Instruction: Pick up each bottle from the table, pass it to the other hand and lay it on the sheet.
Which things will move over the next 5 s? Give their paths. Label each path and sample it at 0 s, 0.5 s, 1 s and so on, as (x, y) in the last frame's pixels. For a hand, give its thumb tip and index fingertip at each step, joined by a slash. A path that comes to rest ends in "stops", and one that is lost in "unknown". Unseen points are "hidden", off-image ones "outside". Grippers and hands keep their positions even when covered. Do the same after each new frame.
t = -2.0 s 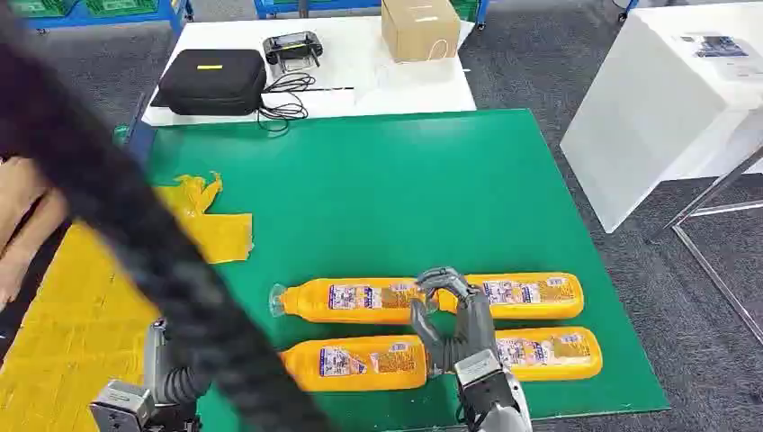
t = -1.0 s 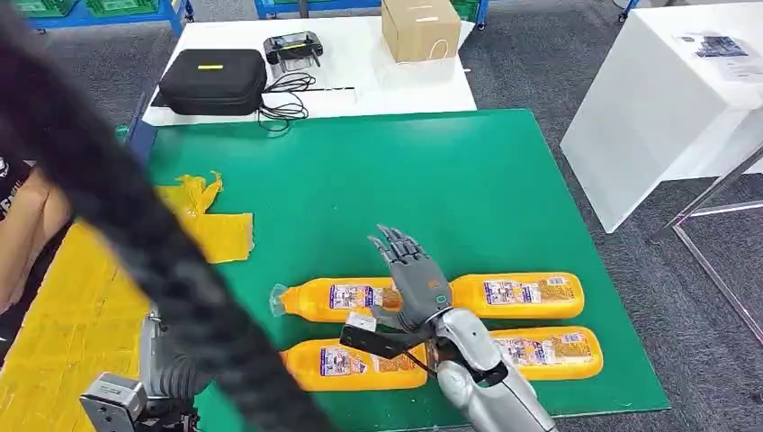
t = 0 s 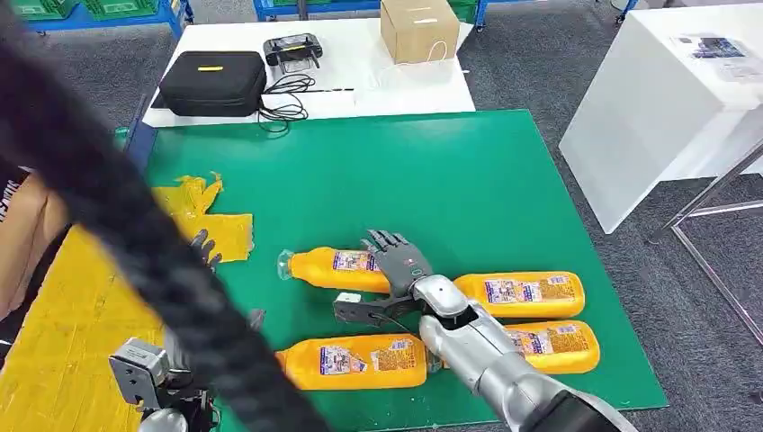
orange juice bottle: (351, 270) (352, 265) (343, 264) (320, 266) (297, 268) (282, 274) (276, 287) (278, 296) (262, 297) (232, 295) (203, 292)
left robot hand: (259, 311)/(203, 230) (265, 310)/(212, 234) (270, 311)/(218, 236) (281, 311)/(231, 240) (292, 312)/(245, 243) (297, 311)/(257, 245) (293, 308)/(268, 245) (295, 310)/(273, 254) (275, 312)/(263, 258) (239, 312)/(244, 254) (203, 313)/(225, 249)
right robot hand: (367, 301)/(361, 240) (373, 295)/(364, 241) (366, 296)/(358, 246) (344, 306)/(343, 251) (321, 316)/(327, 256) (305, 327)/(314, 263) (298, 338)/(306, 274) (297, 348)/(304, 281) (306, 356)/(312, 284) (319, 365)/(322, 286) (333, 374)/(333, 289)

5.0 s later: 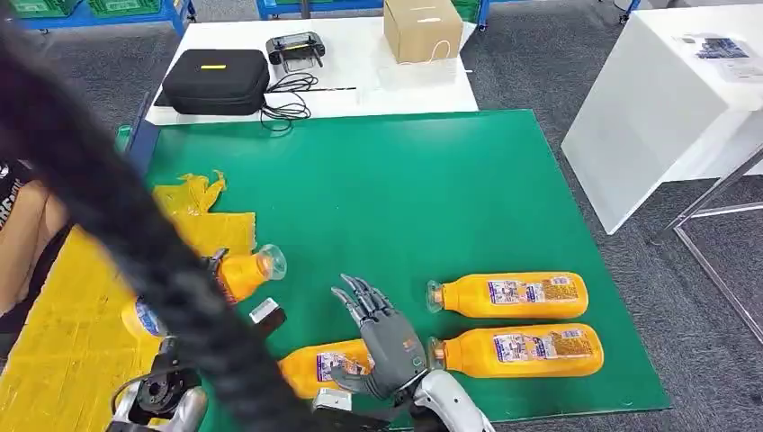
orange juice bottle: (203, 292) (218, 286) (206, 272) (213, 273) stops
orange juice bottle: (343, 366) (349, 368) (348, 335) (342, 327) (328, 313) (330, 291) (343, 263) (321, 263) (280, 277) (269, 278) (268, 280)
left robot hand: (203, 313)/(225, 249) (227, 308)/(248, 248) (232, 292)/(229, 222) (253, 284)/(262, 206) (275, 274)/(247, 193) (277, 275)/(239, 194) (267, 284)/(236, 204) (282, 295)/(253, 216) (299, 297)/(284, 206) (297, 294)/(284, 208) (296, 292)/(283, 230)
right robot hand: (333, 374)/(333, 289) (354, 384)/(342, 306) (385, 368)/(359, 301) (387, 351)/(361, 300) (373, 347)/(354, 288) (369, 333)/(365, 271) (371, 314)/(387, 252) (351, 316)/(365, 250) (312, 328)/(322, 260) (302, 327)/(308, 260) (298, 329)/(298, 259)
human hand on the right: outside outside (20, 153)/(36, 146) outside outside outside outside outside (43, 179)/(62, 177) (33, 177)/(50, 169) (29, 160)/(50, 185)

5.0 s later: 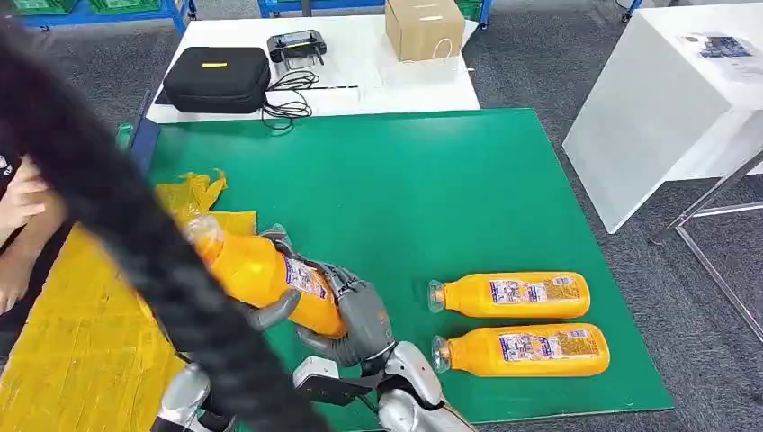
orange juice bottle: (212, 277) (212, 250) (212, 134) (215, 93) stops
orange juice bottle: (268, 280) (215, 268) (185, 271) (187, 273) (195, 273) (204, 273) (206, 274) (211, 277) (216, 280) stops
left robot hand: (296, 292)/(283, 230) (254, 282)/(247, 232) (234, 288)/(224, 233) (238, 289)/(227, 234) (244, 289)/(233, 237) (252, 289)/(241, 240) (255, 289)/(243, 240) (259, 293)/(247, 243) (262, 296)/(252, 246) stops
right robot hand: (298, 329)/(298, 259) (315, 330)/(350, 239) (345, 318)/(398, 223) (345, 311)/(400, 223) (344, 312)/(399, 222) (342, 313)/(396, 223) (342, 314)/(396, 224) (344, 318)/(395, 229) stops
human hand on the right: (29, 160)/(50, 185) (88, 188)/(117, 211) (182, 141)/(226, 155) (205, 104)/(242, 105) (205, 114)/(240, 117) (202, 121)/(237, 127) (188, 140)/(221, 148) (127, 165)/(155, 178) (66, 191)/(89, 209) stops

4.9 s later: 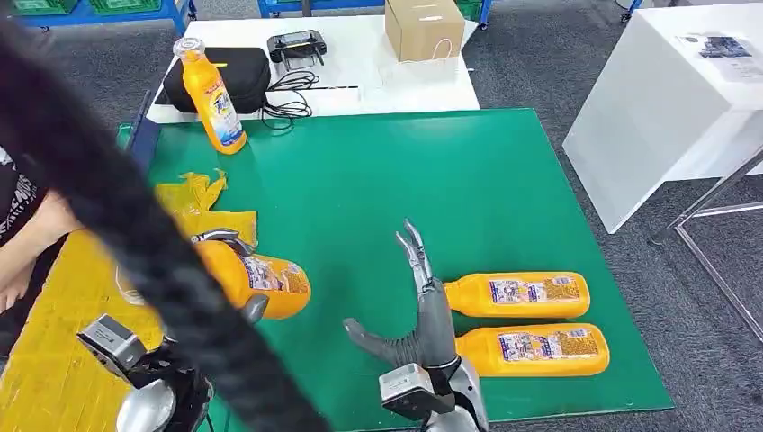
orange juice bottle: (217, 282) (217, 277) (212, 261) (193, 268) (194, 262) (194, 255) (203, 255) (205, 258) (182, 186) (178, 136) (196, 134)
left robot hand: (263, 297)/(253, 248) (255, 295)/(250, 244) (217, 289)/(238, 231) (203, 294)/(220, 239) (203, 296)/(196, 236) (203, 298)/(172, 233) (207, 294)/(155, 229) (198, 296)/(138, 234) (194, 302)/(135, 242) (207, 305)/(149, 242) (225, 306)/(168, 238)
right robot hand: (347, 322)/(396, 234) (346, 322)/(395, 232) (342, 318)/(391, 226) (342, 316)/(390, 224) (340, 314)/(387, 221) (338, 312)/(384, 218) (340, 312)/(385, 218) (367, 309)/(390, 224) (412, 309)/(412, 236) (449, 310)/(445, 242) (479, 309)/(477, 244)
human hand on the right: (66, 191)/(89, 209) (65, 191)/(89, 209) (62, 193)/(87, 211) (62, 193)/(87, 211) (60, 190)/(85, 207) (58, 188)/(84, 204) (63, 190)/(91, 204) (130, 223)/(160, 222) (154, 172)/(196, 183) (120, 146)/(163, 169) (85, 181)/(114, 199)

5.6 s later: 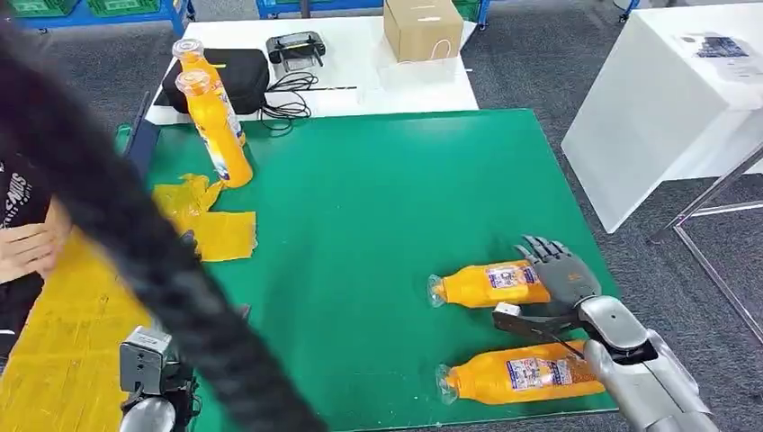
orange juice bottle: (507, 284) (498, 273) (461, 252) (425, 231) (338, 257) (296, 271) (294, 271) (292, 274) (260, 255) (187, 287) (164, 293)
left robot hand: (247, 308)/(191, 233) (253, 308)/(197, 232) (270, 314)/(219, 233) (286, 320)/(242, 234) (311, 311)/(265, 221) (323, 299)/(280, 201) (330, 296)/(306, 209) (328, 301)/(311, 235) (290, 278)/(256, 222) (211, 314)/(220, 254) (181, 322)/(191, 260)
right robot hand: (515, 308)/(516, 246) (520, 298)/(510, 251) (478, 284)/(480, 233) (435, 270)/(450, 216) (351, 300)/(363, 244) (314, 321)/(326, 261) (310, 325)/(327, 263) (312, 328)/(325, 264) (306, 331)/(328, 242) (351, 308)/(375, 222) (378, 320)/(394, 233)
human hand on the right: (43, 224)/(55, 235) (21, 228)/(33, 236) (23, 223)/(36, 231) (24, 218)/(39, 227) (16, 225)/(31, 233) (12, 224)/(26, 232) (17, 199)/(31, 208) (18, 155)/(36, 161) (26, 165)/(43, 169) outside outside
human hand on the left: outside outside outside outside outside outside (7, 298)/(25, 310) (19, 277)/(4, 290) (20, 283)/(5, 296) stops

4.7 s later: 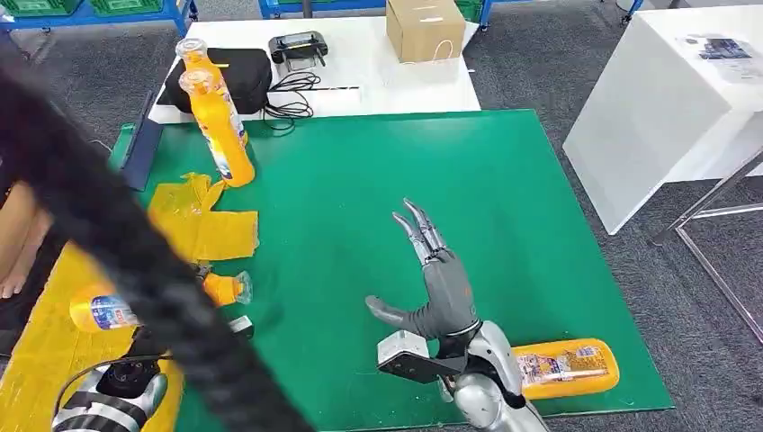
orange juice bottle: (159, 300) (168, 288) (178, 277) (187, 266) (177, 191) (168, 116) (166, 102) stops
left robot hand: (179, 328)/(205, 267) (183, 318)/(182, 256) (187, 308)/(160, 244) (191, 298)/(137, 233) (188, 293)/(126, 230) (185, 288)/(115, 227) (201, 272)/(123, 217) (212, 268)/(135, 210) (216, 269)/(143, 208) (223, 270)/(152, 205) (234, 271)/(162, 200)
right robot hand: (368, 300)/(393, 214) (384, 334)/(394, 246) (399, 369)/(394, 279) (415, 403)/(395, 311) (470, 407)/(448, 324) (525, 411)/(502, 336) (560, 412)/(547, 336) (566, 409)/(556, 331) (562, 406)/(551, 331) (553, 402)/(539, 330) (536, 396)/(519, 321)
human hand on the right: outside outside outside (167, 253)/(197, 241) (167, 171)/(191, 173) (167, 89)/(185, 105) outside outside outside outside outside

